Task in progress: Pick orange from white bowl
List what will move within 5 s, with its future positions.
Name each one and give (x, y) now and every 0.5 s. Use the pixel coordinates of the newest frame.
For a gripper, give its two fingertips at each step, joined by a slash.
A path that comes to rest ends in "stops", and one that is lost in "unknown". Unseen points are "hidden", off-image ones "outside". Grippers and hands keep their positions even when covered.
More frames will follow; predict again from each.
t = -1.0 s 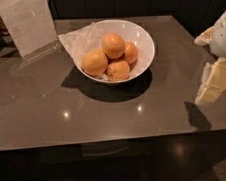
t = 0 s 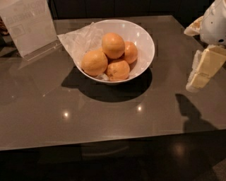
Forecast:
robot gripper: (191, 89)/(185, 33) (179, 78)/(172, 25) (167, 67)/(158, 18) (157, 59)/(147, 12) (145, 57)/(133, 12) (131, 55)/(118, 15) (123, 57)/(109, 20) (118, 61)/(105, 28) (113, 61)/(103, 35) (111, 59)/(104, 37) (110, 57)/(104, 37)

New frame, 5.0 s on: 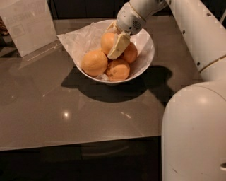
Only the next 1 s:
orange: (112, 45) (113, 43) (114, 37)
robot gripper: (110, 57)/(104, 37) (110, 56)/(104, 34) (111, 52)/(106, 26)

